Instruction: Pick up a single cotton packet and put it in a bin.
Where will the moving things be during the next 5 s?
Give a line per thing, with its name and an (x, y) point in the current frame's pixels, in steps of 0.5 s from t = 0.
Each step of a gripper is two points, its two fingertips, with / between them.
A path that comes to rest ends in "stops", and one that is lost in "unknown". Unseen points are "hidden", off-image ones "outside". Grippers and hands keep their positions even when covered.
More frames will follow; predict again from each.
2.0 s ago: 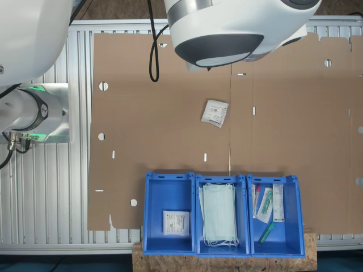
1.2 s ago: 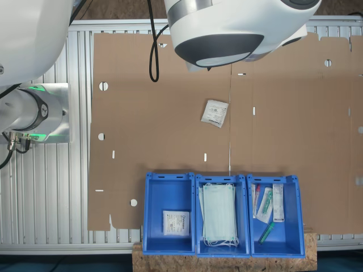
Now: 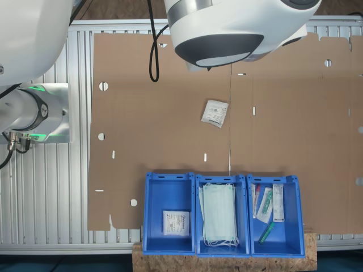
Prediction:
gripper: (242, 58)/(208, 68) (242, 58)/(208, 68) (242, 58)/(208, 68) (242, 58)/(208, 68) (242, 58)/(208, 68) (242, 58)/(208, 68) (242, 58)/(208, 68) (242, 58)/(208, 68) (242, 59)/(208, 69) (240, 68)/(209, 77) (243, 81)/(214, 91)

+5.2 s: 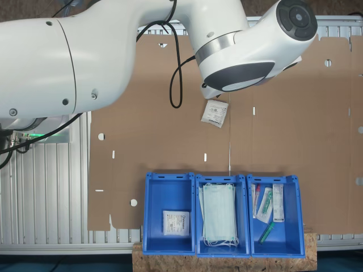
gripper: (245, 84)/(217, 95) (244, 82)/(219, 94) (238, 82)/(215, 95) (234, 89)/(212, 102) (230, 96)/(210, 110) (228, 101)/(209, 115) (223, 100)/(205, 114) (226, 104)/(208, 117) (228, 108)/(210, 121) (228, 108)/(210, 121) (225, 108)/(206, 121)

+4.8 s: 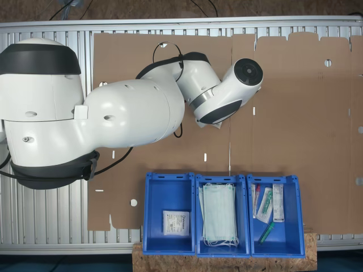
white cotton packet: (214, 114) (214, 114) (213, 114) (213, 114) (213, 114) (213, 114) (213, 114) (214, 115) (214, 115) (214, 115) (223, 113)
gripper: (227, 108)/(209, 121) (223, 108)/(205, 121) (223, 108)/(205, 121) (223, 108)/(205, 121) (223, 108)/(205, 121) (224, 108)/(205, 121) (224, 108)/(205, 121) (221, 110)/(208, 119) (216, 113)/(213, 115) (216, 113)/(214, 115) (224, 110)/(221, 113)

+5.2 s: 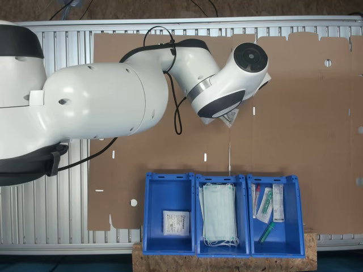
white cotton packet: (227, 112) (230, 113) (215, 141) (201, 168) hidden hidden hidden hidden hidden hidden hidden
gripper: (229, 110)/(226, 112) (231, 110)/(228, 112) (225, 128)/(220, 130) (205, 164)/(200, 165) (187, 199)/(182, 199) (177, 217)/(172, 217) (176, 219)/(172, 219) (177, 219)/(172, 219) (179, 219)/(171, 219) (189, 219)/(161, 219) (190, 219)/(160, 219)

